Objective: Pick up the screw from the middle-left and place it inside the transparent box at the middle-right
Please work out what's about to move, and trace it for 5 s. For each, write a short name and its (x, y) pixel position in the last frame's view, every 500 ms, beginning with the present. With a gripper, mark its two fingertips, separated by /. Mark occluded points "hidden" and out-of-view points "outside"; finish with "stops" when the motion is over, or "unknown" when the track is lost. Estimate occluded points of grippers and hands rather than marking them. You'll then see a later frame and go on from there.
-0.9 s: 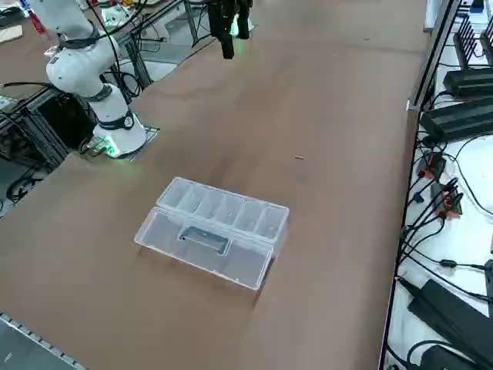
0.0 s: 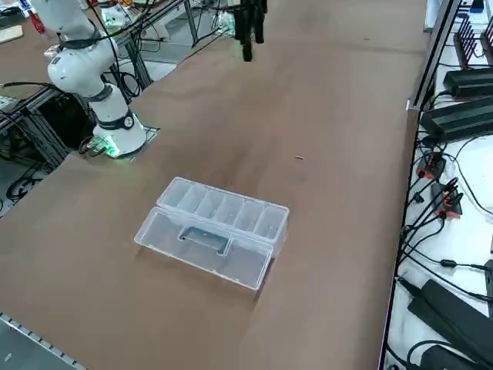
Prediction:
gripper: (249, 62)/(261, 44) (290, 106)/(297, 88) (305, 137)/(312, 118) (301, 153)/(309, 135) (299, 161)/(306, 146) (301, 162)/(306, 148) (301, 164)/(306, 152) (300, 165)/(305, 154) (299, 165)/(303, 156) stops

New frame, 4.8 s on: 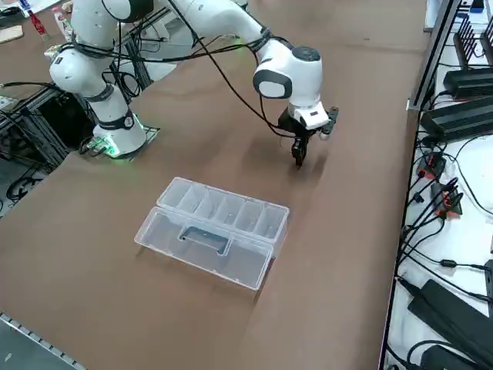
gripper: (300, 164)/(303, 157) (301, 163)/(302, 160) (302, 161)/(302, 160) (307, 153)/(307, 152) (292, 150)/(292, 149) (261, 175)/(261, 174) (233, 198)/(233, 197) (230, 207)/(230, 205) (228, 214)/(230, 203) (237, 209)/(241, 183) (247, 137)/(253, 113)

